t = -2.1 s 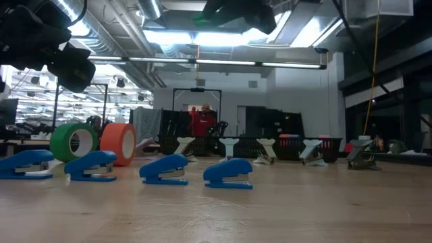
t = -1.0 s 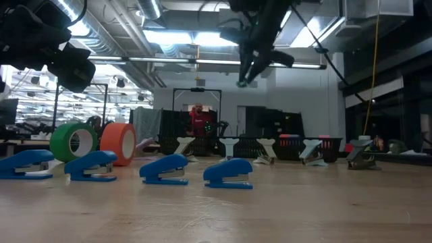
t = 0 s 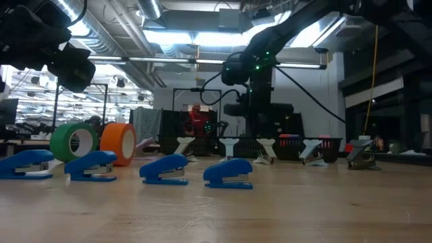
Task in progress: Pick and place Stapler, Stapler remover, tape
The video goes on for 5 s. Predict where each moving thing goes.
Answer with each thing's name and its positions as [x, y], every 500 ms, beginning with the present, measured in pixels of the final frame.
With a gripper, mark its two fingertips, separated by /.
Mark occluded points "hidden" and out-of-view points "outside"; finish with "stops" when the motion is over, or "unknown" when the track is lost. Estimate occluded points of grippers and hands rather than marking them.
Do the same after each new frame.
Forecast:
robot's right gripper: [256, 141]/[260, 141] [259, 142]/[262, 141] [260, 142]/[263, 141] [259, 143]/[265, 141] [253, 123]/[258, 122] [241, 102]/[244, 103] [259, 80]/[259, 83] [248, 61]/[253, 65] [209, 70]/[221, 77] [158, 87]/[171, 96] [115, 86]/[143, 106]

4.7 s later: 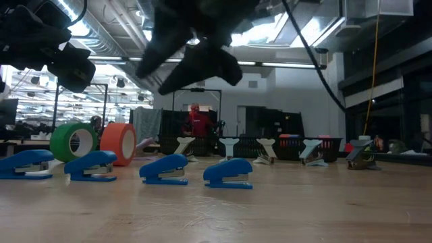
orange tape roll: [118, 144] [118, 144] [117, 144] [124, 143] [167, 146] [180, 153] [180, 153] [180, 153] [180, 153] [181, 153] [182, 121]
cream staple remover: [186, 150] [186, 150] [186, 150] [186, 150] [189, 150] [199, 150] stops
robot's right gripper: [139, 77]/[160, 93] [114, 112]/[142, 129] [101, 126]/[127, 143] [100, 121]/[116, 133] [112, 134]/[112, 134] [141, 91]/[142, 91] [171, 113]/[176, 115] [168, 111]/[177, 112] [175, 151]/[182, 147] [177, 152]/[179, 151] [164, 118]/[165, 119]

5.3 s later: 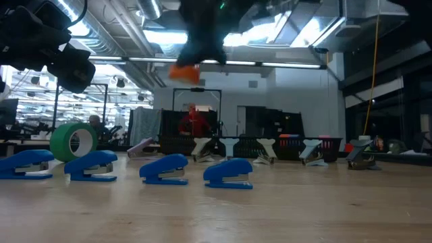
orange tape roll: [184, 74] [233, 66] [280, 93] [304, 118] [305, 127] [301, 133] [304, 136] [306, 138] [308, 141] stops
robot's right gripper: [180, 67]/[181, 68] [228, 50]/[230, 51] [273, 91]/[275, 92] [295, 115]/[297, 116] [294, 114]/[298, 116] [292, 112]/[301, 117] [283, 104]/[295, 113] [282, 97]/[293, 103] [295, 114]/[295, 115] [303, 142]/[304, 142] [308, 138]/[308, 138]

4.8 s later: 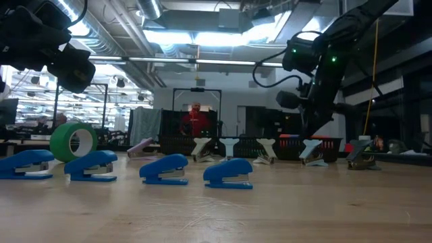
orange tape roll: [308, 141] [308, 141] [312, 142] [316, 143] [319, 144] stops
robot's right gripper: [305, 139]/[306, 139] [309, 138]/[309, 138] [307, 143]/[308, 143] [297, 141]/[297, 141] [301, 145]/[302, 145] [299, 142]/[300, 142] [295, 113]/[295, 113] [274, 93]/[274, 93] [237, 55]/[237, 56] [213, 18]/[214, 19] [196, 58]/[196, 59]

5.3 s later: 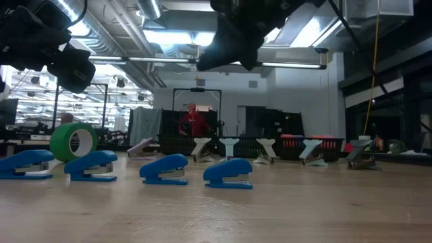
blue stapler: [229, 174] [229, 174] [229, 174] [229, 174] [229, 174] [229, 174] [229, 174] [229, 174] [229, 174] [227, 168] [216, 135]
robot's right gripper: [198, 69]/[198, 70] [206, 75]/[206, 77] [210, 80]/[210, 82] [220, 90]/[218, 94] [221, 109]/[218, 111] [226, 88]/[221, 95] [231, 115]/[225, 121] [236, 142]/[230, 143] [235, 168]/[230, 164] [222, 176]/[220, 173] [193, 122]/[193, 123]

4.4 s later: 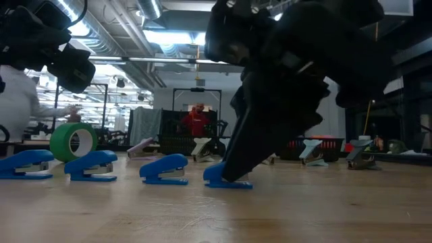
blue stapler: [229, 174] [218, 141] [208, 108] [205, 83] [232, 95] [248, 116] hidden hidden hidden hidden hidden
robot's right gripper: [223, 177]/[221, 174] [202, 135]/[201, 136] [188, 81]/[188, 84] [205, 82]/[206, 84] [233, 99]/[234, 100] [249, 122]/[252, 122] [254, 142]/[257, 142] [255, 144]/[259, 144] [250, 133]/[257, 134] [239, 113]/[243, 114] [232, 106]/[235, 106]

